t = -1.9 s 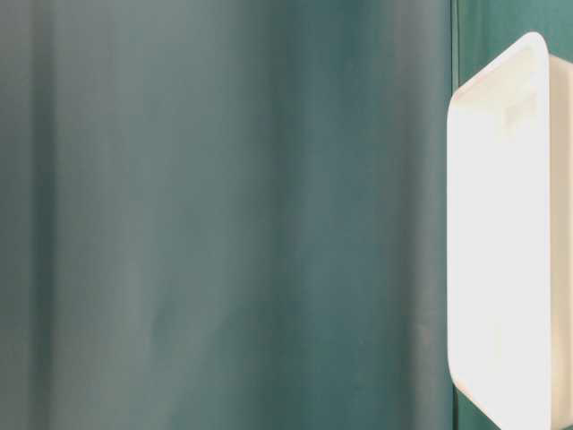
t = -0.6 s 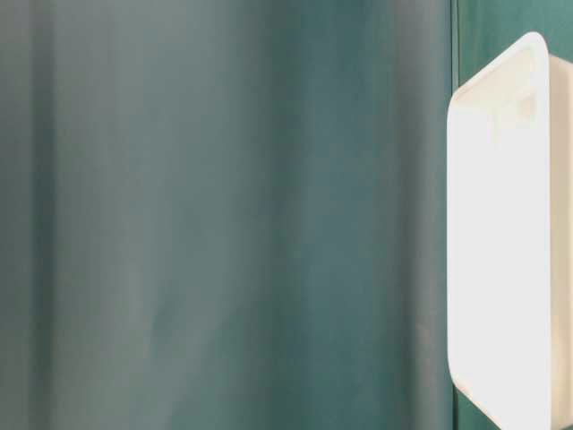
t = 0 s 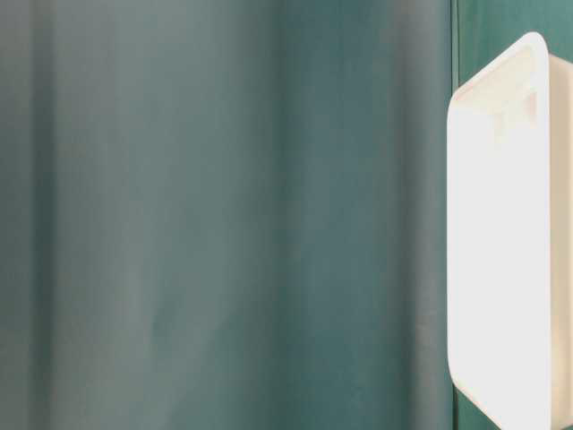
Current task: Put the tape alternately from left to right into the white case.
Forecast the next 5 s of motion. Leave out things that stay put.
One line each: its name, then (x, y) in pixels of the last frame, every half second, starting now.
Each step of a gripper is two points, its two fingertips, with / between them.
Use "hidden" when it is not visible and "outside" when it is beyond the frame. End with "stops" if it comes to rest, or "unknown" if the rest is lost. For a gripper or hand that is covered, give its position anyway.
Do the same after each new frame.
robot's left gripper: outside outside (413, 390)/(434, 428) (427, 388)/(453, 428) (432, 392)/outside stops
robot's right gripper: outside outside/(314, 35) (418, 72)/(394, 100) (449, 102)/(418, 125) (448, 103)/(417, 126) (498, 52)/(455, 94) outside/(503, 46) outside/(569, 33) outside outside outside

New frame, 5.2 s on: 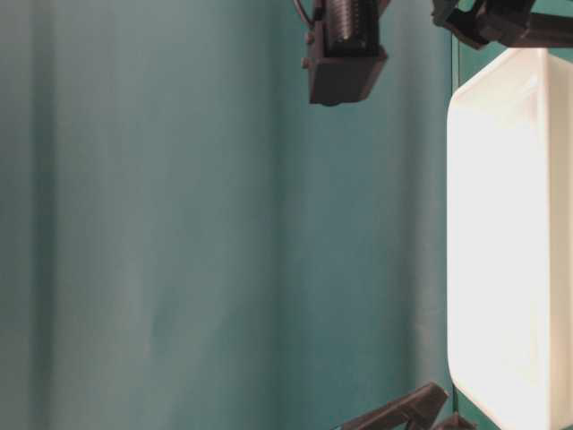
red tape roll: hidden hidden (528, 56) (452, 136) (439, 199) (436, 212) (453, 223) (492, 231) (502, 236) (509, 238) (509, 238)
robot's right gripper: outside outside (542, 39)/(535, 45) (457, 137)/(452, 139) (450, 205)/(445, 204) (438, 236)/(434, 233) (446, 234)/(442, 231) (452, 243)/(429, 229) (458, 246)/(424, 226) (455, 244)/(420, 226) (461, 208)/(418, 208)

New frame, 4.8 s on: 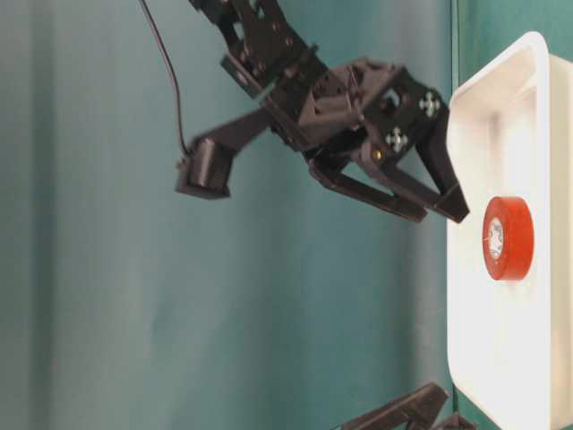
robot's left gripper: (433, 392)/outside (433, 392)/outside (433, 392)/outside (436, 394)/outside outside outside outside outside outside outside outside
robot's right gripper: (454, 227)/(416, 217) (477, 169)/(426, 186) (503, 95)/(443, 137) (501, 95)/(441, 137) (501, 95)/(441, 137) (500, 95)/(441, 137) (502, 94)/(442, 136) (502, 94)/(442, 136) (507, 89)/(446, 133) (513, 84)/(451, 129) (514, 83)/(452, 128)

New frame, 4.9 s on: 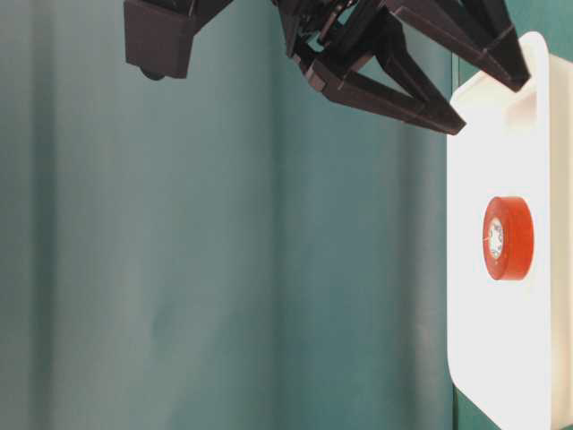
yellow tape roll: hidden hidden hidden hidden (490, 383) (443, 359) (430, 342) (462, 332) (501, 330) stops
robot's left gripper: outside outside outside outside (481, 395)/(492, 407) (421, 362)/(426, 362) (395, 363)/(397, 356) (410, 350)/(414, 340) (398, 359)/(414, 333) (391, 344)/(408, 326) (403, 339)/(429, 349)

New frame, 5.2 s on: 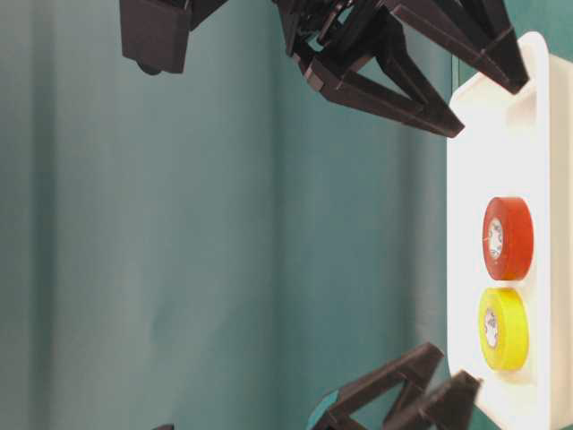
robot's left gripper: (421, 348)/(457, 379) (445, 366)/(490, 416) stops
robot's right gripper: (511, 85)/(450, 131) (511, 85)/(450, 132) (534, 74)/(464, 134) outside/(529, 154) outside outside outside outside outside outside outside

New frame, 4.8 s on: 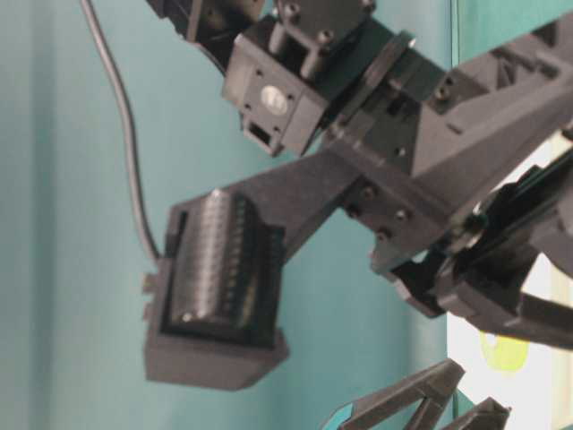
teal tape roll: hidden (571, 291) (521, 264) (482, 246) (468, 238) (506, 237) (518, 237) stops
robot's left gripper: (445, 366)/(491, 415) (445, 366)/(491, 415) (445, 366)/(490, 415) (447, 368)/(493, 418) (450, 371)/(497, 421) (450, 371)/(497, 421) (451, 371)/(498, 421) (451, 371)/(498, 421) (450, 370)/(496, 420) (442, 359)/(467, 400) (456, 342)/(472, 368)
robot's right gripper: outside outside (550, 266)/(540, 266) (490, 259)/(483, 258) (479, 249)/(472, 248) (486, 249)/(462, 242) (515, 233)/(464, 223) (505, 181)/(452, 187) (490, 112)/(438, 138) (491, 107)/(439, 133) (494, 105)/(441, 132)

